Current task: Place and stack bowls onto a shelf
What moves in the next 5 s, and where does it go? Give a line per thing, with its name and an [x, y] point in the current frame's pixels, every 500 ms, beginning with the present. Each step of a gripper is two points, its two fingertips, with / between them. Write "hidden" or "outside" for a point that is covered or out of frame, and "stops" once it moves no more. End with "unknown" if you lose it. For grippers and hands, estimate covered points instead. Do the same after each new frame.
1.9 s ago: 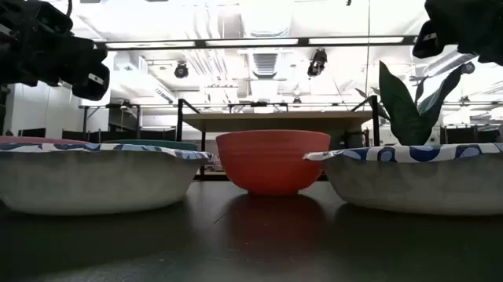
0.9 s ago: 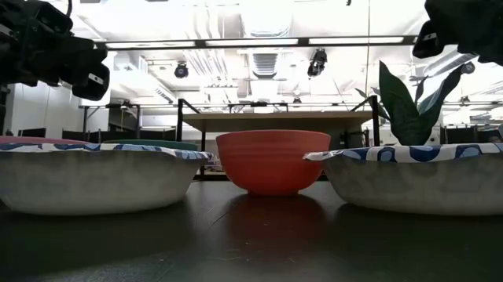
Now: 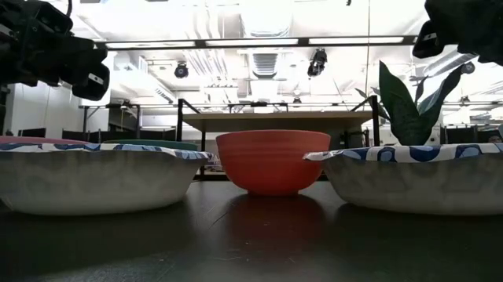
green bowl: [149, 164] [149, 164] [149, 164] [149, 164] [149, 164] [149, 164] [149, 164] [149, 164] [149, 164] [152, 107] [199, 60]
left gripper: [101, 85]/[72, 80] [101, 85]/[72, 80] [96, 47]/[61, 38] [91, 38]/[51, 20] [110, 51]/[77, 25] [141, 85]/[116, 78] [141, 122]/[138, 118] [141, 158]/[149, 157] [139, 159]/[143, 157] [136, 89]/[141, 87] [187, 49]/[191, 47]
right gripper: [419, 52]/[452, 42] [419, 52]/[452, 42] [419, 52]/[452, 42] [418, 55]/[451, 38] [413, 37]/[446, 16] [410, 27]/[440, 3] stops

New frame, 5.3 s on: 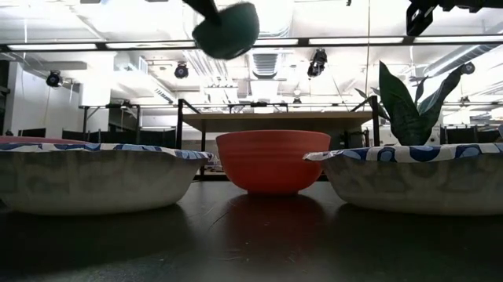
green bowl: [226, 31] [232, 76] [236, 92] [233, 96] stops
left gripper: [218, 25]/[221, 23] [225, 73]/[228, 70] [229, 88]/[233, 86] [226, 90]/[229, 88] [225, 90]/[229, 87] [220, 78]/[224, 75] [207, 50]/[207, 43] [190, 31]/[185, 17] [174, 34]/[168, 20] [161, 38]/[155, 25] [156, 42]/[150, 30]
right gripper: [410, 30]/[440, 6] [410, 30]/[440, 6] [410, 30]/[440, 6] [410, 30]/[440, 6] [410, 30]/[440, 6] [410, 30]/[440, 6] [410, 30]/[440, 7] [408, 30]/[437, 6] [396, 28]/[424, 2] [353, 35]/[348, 17] [346, 66]/[343, 49]

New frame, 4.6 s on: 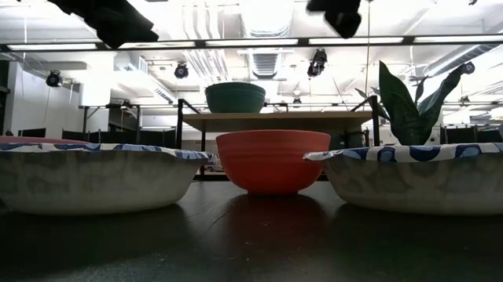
red bowl: [273, 161] [273, 161] [273, 161] [273, 161] [273, 161] [273, 161] [267, 141] [247, 67] [232, 13] [234, 41] [237, 68]
left gripper: [158, 38]/[152, 26] [156, 42]/[149, 31] [154, 45]/[148, 34] [153, 47]/[147, 37] stops
right gripper: [345, 37]/[332, 20] [347, 73]/[346, 56] [315, 85]/[318, 72] [283, 97]/[289, 88] [251, 110]/[261, 104] [263, 157]/[266, 151] [263, 127]/[266, 122] outside outside outside [231, 74]/[234, 72]

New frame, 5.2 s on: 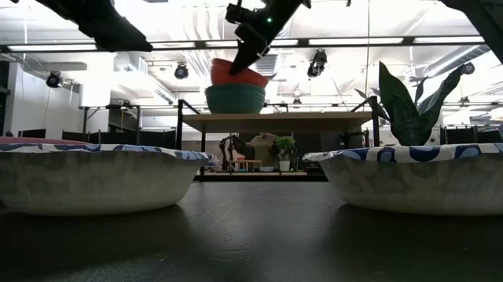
red bowl: [238, 79] [237, 81] [237, 83] [237, 87] stops
right gripper: [231, 74]/[234, 72] [222, 64]/[228, 61] [212, 54]/[222, 51] [210, 64]/[221, 61] [210, 74]/[222, 71] [220, 44]/[229, 44] [281, 50]/[295, 43] [333, 109]/[354, 107] [353, 152]/[376, 150] [362, 169]/[370, 168] [361, 165]/[366, 164]

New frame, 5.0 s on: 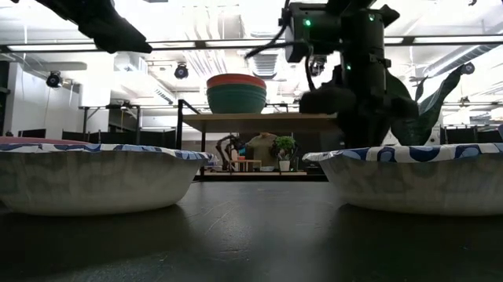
blue-patterned paper bowl: hidden [314, 116] [276, 38] [304, 48] [317, 86] [312, 100] stops
left gripper: [152, 51]/[145, 40] [152, 51]/[145, 40] [152, 51]/[145, 40] [152, 51]/[145, 40] [152, 51]/[145, 40] [152, 51]/[145, 40] [152, 51]/[145, 40] [152, 51]/[145, 40] [154, 64]/[147, 47] [158, 98]/[153, 81] [145, 158]/[155, 152]
right gripper: [361, 165]/[366, 164] [284, 85]/[289, 81] outside [307, 44]/[310, 41] [312, 78]/[315, 75] [307, 97]/[310, 94] [304, 98]/[308, 92] [292, 78]/[297, 72] [295, 32]/[301, 28] [312, 11]/[319, 6] [330, 11]/[339, 5]

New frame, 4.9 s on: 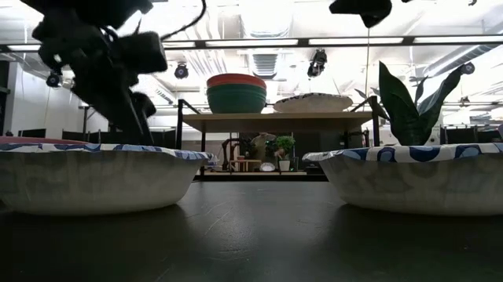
blue-patterned paper bowl: [94, 178] [97, 173] [99, 168] [128, 139] [196, 73] [264, 6] [281, 23] [297, 39] [302, 51] [303, 57] [301, 73]
left gripper: [146, 158]/[156, 153] [143, 155]/[151, 151] [139, 152]/[146, 150] [150, 128]/[156, 127] [184, 74]/[188, 71] [218, 19]/[220, 16] [244, 31]/[246, 28] [270, 44]/[272, 40] [279, 53]/[281, 50] [281, 60]/[282, 57] [277, 64]/[286, 59]
right gripper: [330, 10]/[338, 4] [332, 17]/[341, 9] [334, 23]/[344, 14] [346, 27]/[358, 16] [373, 28]/[389, 14] [399, 28]/[420, 12] [399, 26]/[421, 9] [398, 24]/[421, 7] [397, 22]/[421, 5] [397, 18]/[421, 4] [397, 17]/[421, 3]

